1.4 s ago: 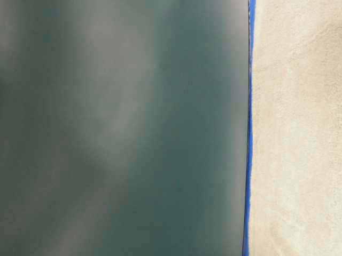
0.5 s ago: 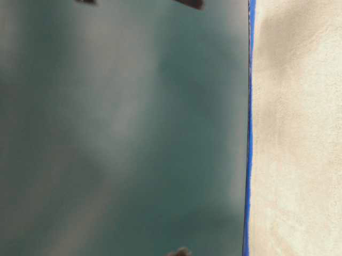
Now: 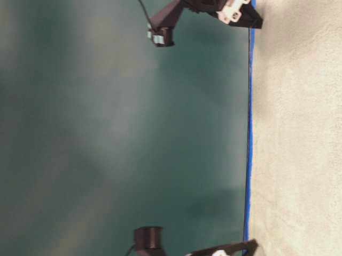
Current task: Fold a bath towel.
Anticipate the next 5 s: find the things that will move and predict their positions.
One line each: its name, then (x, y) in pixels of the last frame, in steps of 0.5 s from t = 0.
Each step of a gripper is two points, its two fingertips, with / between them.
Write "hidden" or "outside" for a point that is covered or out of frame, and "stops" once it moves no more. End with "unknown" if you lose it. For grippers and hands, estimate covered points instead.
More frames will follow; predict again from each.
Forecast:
cream bath towel: (302, 131) (298, 130) (294, 129) (299, 128) (324, 129) (335, 113) (338, 101) stops

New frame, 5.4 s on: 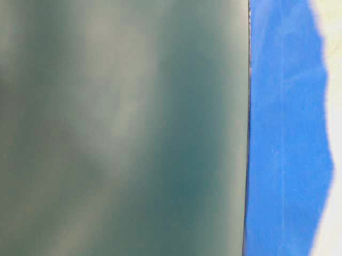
cream bath towel: (332, 123) (246, 125) (201, 132) (182, 131) (171, 129) (234, 124) (283, 118) (293, 116) (296, 115) stops
right gripper: outside outside outside outside outside (144, 47)/(144, 43) (195, 80)/(195, 76) (210, 73)/(208, 68) (213, 54)/(209, 48) (239, 54)/(236, 47) (256, 55)/(254, 49)

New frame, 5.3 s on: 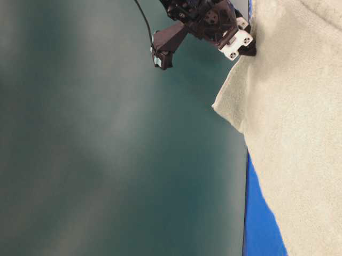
cream bath towel: (297, 115) (289, 115) (300, 135) (307, 147) (305, 148) (304, 149) (304, 149) (304, 149) (304, 149) (299, 149) (295, 141)
left gripper: outside outside outside outside outside outside outside outside outside (249, 196)/(242, 192) (254, 125)/(236, 118)
right gripper: (256, 54)/(255, 51) (227, 80)/(225, 77) (277, 138)/(274, 133) (290, 169)/(285, 159) (247, 159)/(240, 139) (208, 131)/(202, 105) (194, 61)/(193, 39) (205, 49)/(202, 29) (208, 46)/(205, 27) (217, 36)/(212, 16) (227, 18)/(222, 3)

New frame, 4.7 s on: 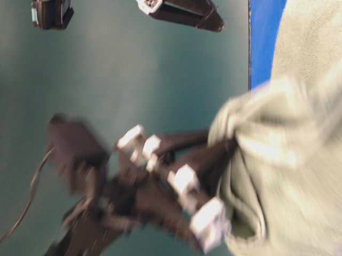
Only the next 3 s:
cream bath towel: (294, 149) (295, 136) (294, 137) stops
left gripper: (237, 142)/(230, 133) (264, 114)/(240, 108) (230, 131)/(202, 117) (187, 155)/(158, 136) (122, 203)/(104, 186) outside outside
right gripper: (223, 28)/(217, 9) (230, 12)/(224, 0) (227, 11)/(221, 0) (208, 11)/(203, 0) (139, 14)/(136, 0) outside outside

